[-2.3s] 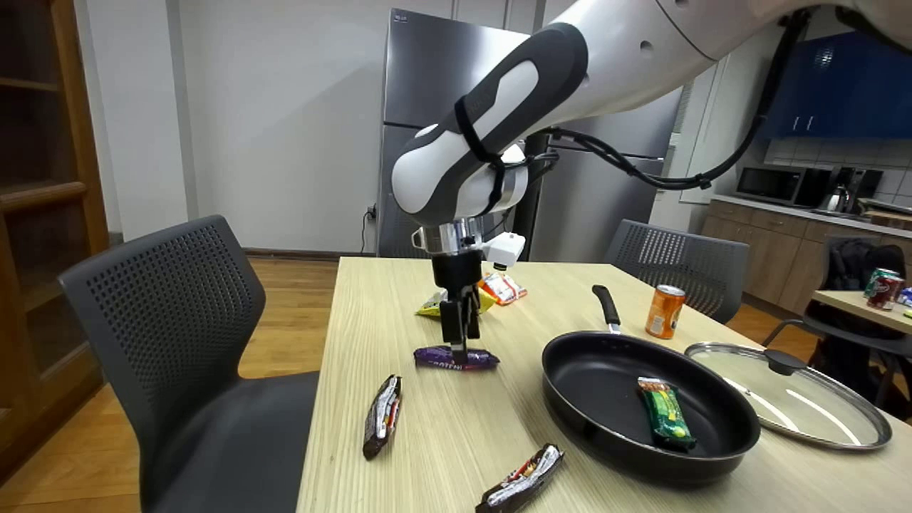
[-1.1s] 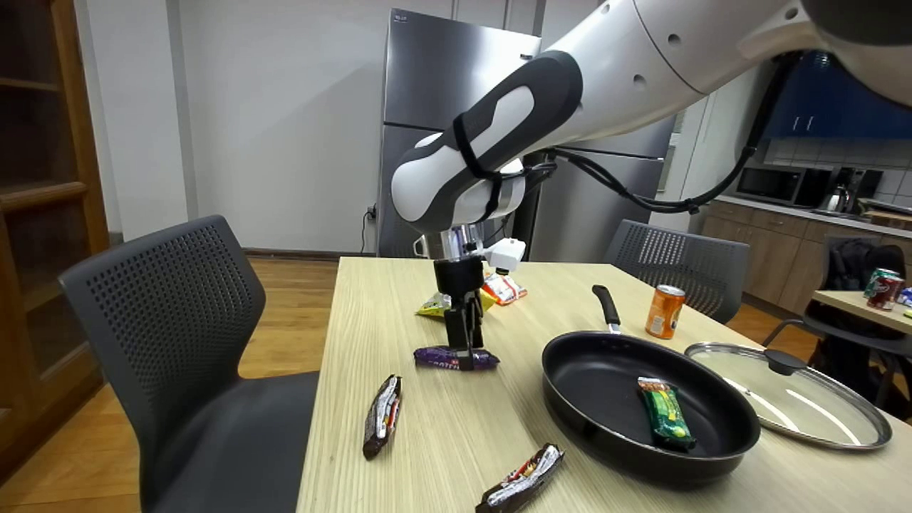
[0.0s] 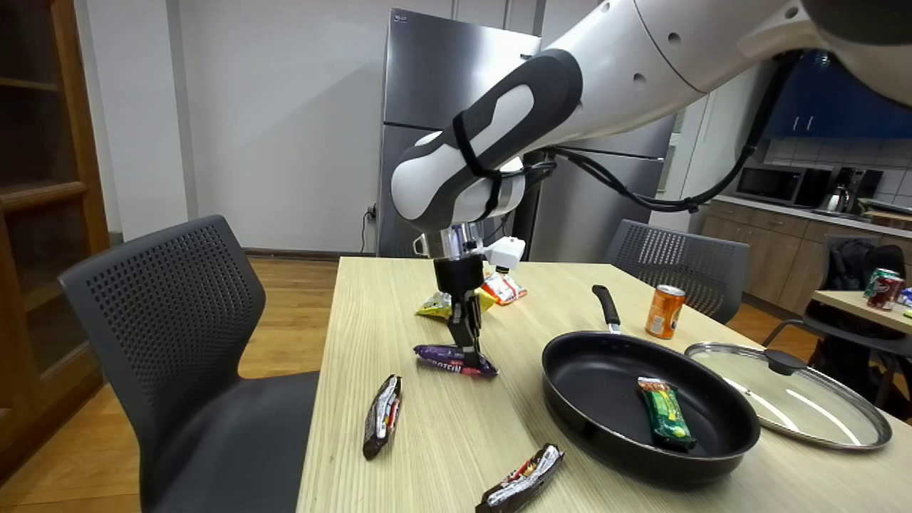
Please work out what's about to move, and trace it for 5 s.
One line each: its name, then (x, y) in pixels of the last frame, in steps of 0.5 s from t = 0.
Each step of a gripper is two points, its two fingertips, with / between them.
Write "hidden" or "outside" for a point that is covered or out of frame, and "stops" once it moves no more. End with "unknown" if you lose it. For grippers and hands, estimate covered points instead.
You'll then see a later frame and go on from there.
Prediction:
purple protein bar: (456, 361) (454, 335) (452, 309) (473, 306) (500, 308) (532, 320) (558, 327) (581, 328) (604, 328) (634, 343) (668, 370)
black frying pan: (650, 398) (650, 398) (650, 398) (650, 398) (650, 398) (654, 400) (674, 410) (690, 416) stops
green snack bar: (665, 412) (665, 412) (665, 412) (665, 412) (665, 412) (669, 414) (688, 424) (703, 430) stops
gripper: (474, 360)/(473, 364) (467, 338)/(466, 341) (470, 311)/(469, 314) (487, 299)/(486, 302) (517, 309)/(516, 311) (550, 323)/(550, 325) (575, 330)/(574, 333) (601, 332)/(600, 335) (620, 328)/(620, 331) (649, 342)/(649, 346) (690, 373)/(690, 377)

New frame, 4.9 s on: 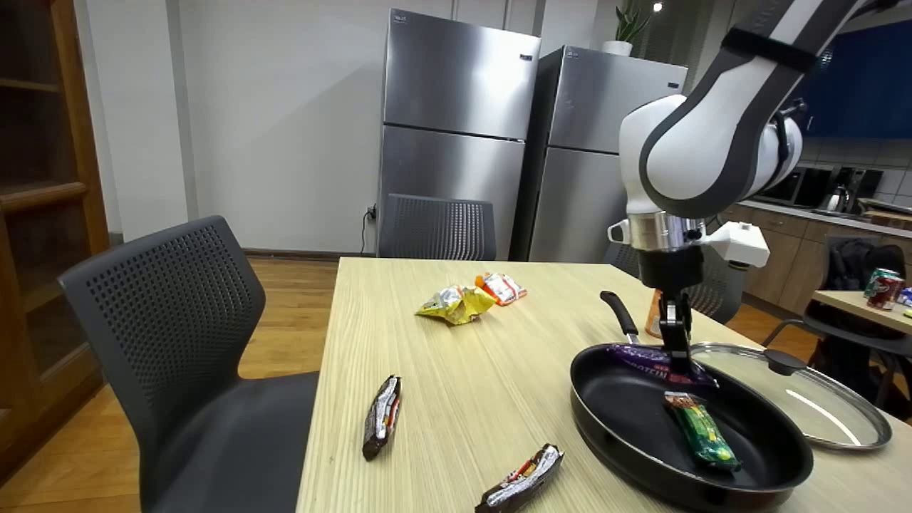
purple protein bar: (663, 366) (683, 381) (685, 391) (687, 400) stops
gripper: (681, 365)/(681, 370) (704, 385)/(704, 389) (705, 376)/(705, 391) (687, 341)/(687, 369) (644, 308)/(644, 337) (594, 285)/(593, 311) (539, 280)/(538, 306) (497, 286)/(491, 309) (466, 302)/(441, 321) (443, 317)/(409, 336) (443, 316)/(408, 335)

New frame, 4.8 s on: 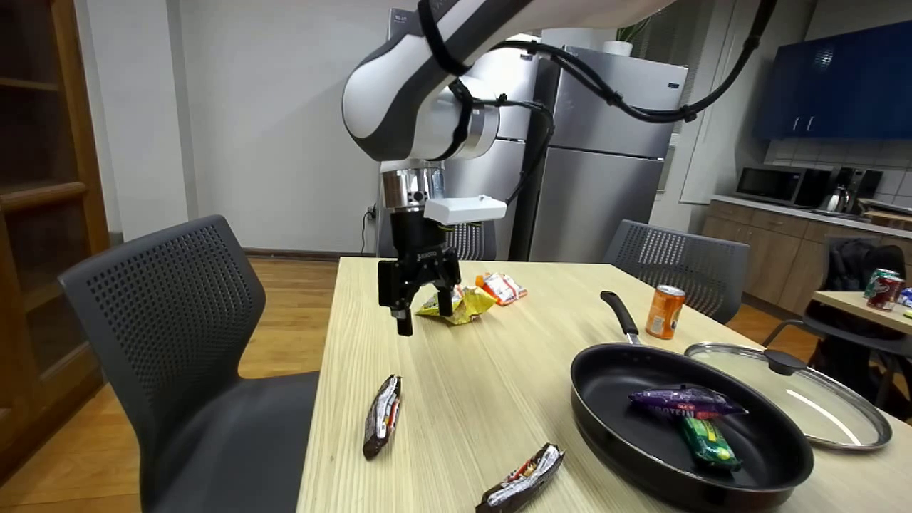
brown chocolate bar: (382, 416) (382, 416) (382, 416) (382, 416) (382, 416) (382, 416) (380, 417) (382, 423) (388, 406) (426, 381) (489, 365)
gripper: (443, 316)/(409, 334) (437, 323)/(397, 338) (418, 345)/(364, 355) (405, 386)/(343, 390) (405, 401)/(342, 402) (402, 404)/(338, 402) (389, 412)/(357, 412) (386, 417)/(378, 417) (392, 399)/(383, 399) (425, 372)/(416, 372) (485, 358)/(477, 357)

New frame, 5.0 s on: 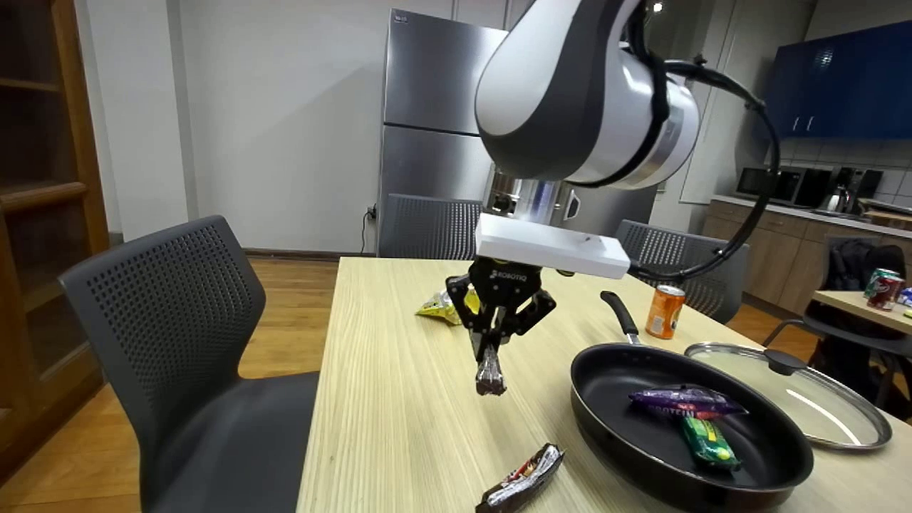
brown chocolate bar: (489, 365) (555, 359) (610, 359) (643, 362) (649, 363) (631, 372) (619, 396) stops
gripper: (485, 358)/(477, 357) (552, 355)/(544, 354) (608, 357)/(600, 356) (643, 358)/(635, 357) (648, 358)/(641, 356) (631, 366)/(623, 364) (628, 379)/(607, 373) (631, 369)/(578, 353) (604, 354)/(543, 341) (571, 361)/(506, 353) (556, 395)/(485, 387)

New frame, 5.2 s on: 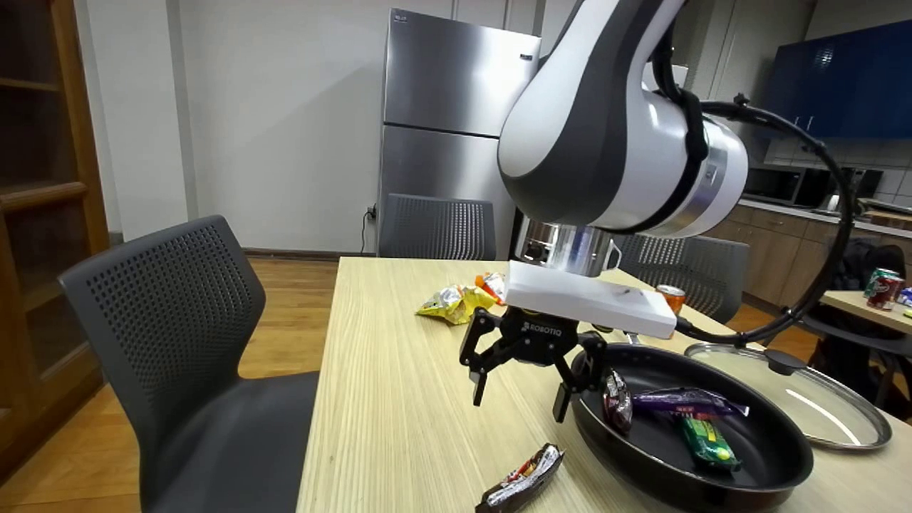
brown chocolate bar: (520, 480) (520, 480) (520, 480) (520, 480) (516, 476) (511, 470) (511, 460) (546, 423) (603, 389) (635, 379) (662, 379)
gripper: (553, 413)/(480, 402) (553, 457)/(476, 438) (555, 481)/(477, 459) (553, 493)/(477, 468) (541, 496)/(492, 479) (513, 486)/(499, 480) (510, 460)/(498, 456) (545, 420)/(533, 417) (600, 390)/(588, 387) (633, 377)/(621, 374) (664, 376)/(653, 373)

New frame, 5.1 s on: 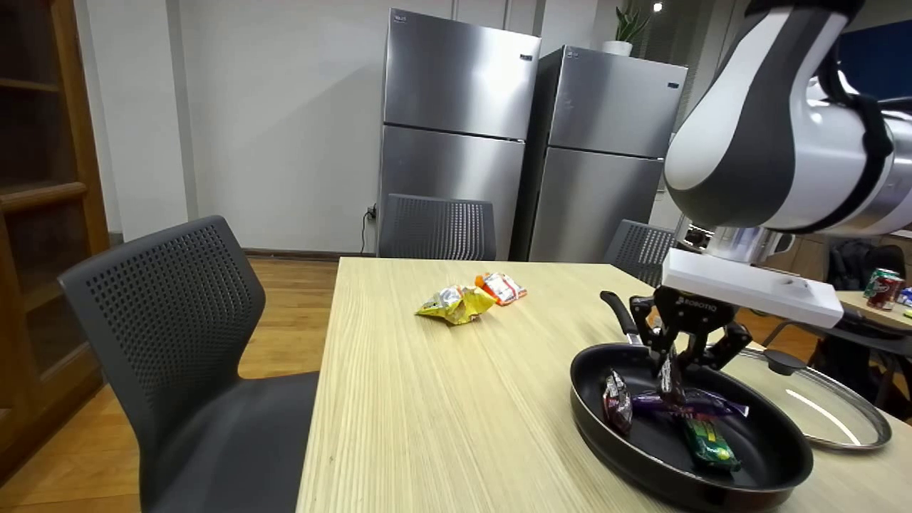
brown chocolate bar: (670, 379) (671, 387) (643, 429) stops
gripper: (667, 377)/(655, 374) (670, 385)/(656, 381) (691, 387)/(637, 372) (698, 380)/(628, 360) (704, 373)/(635, 352) (705, 375)/(636, 354) (720, 364)/(652, 342) (752, 347)/(685, 323) (783, 331)/(717, 306) (801, 326)/(736, 302) (812, 337)/(747, 314)

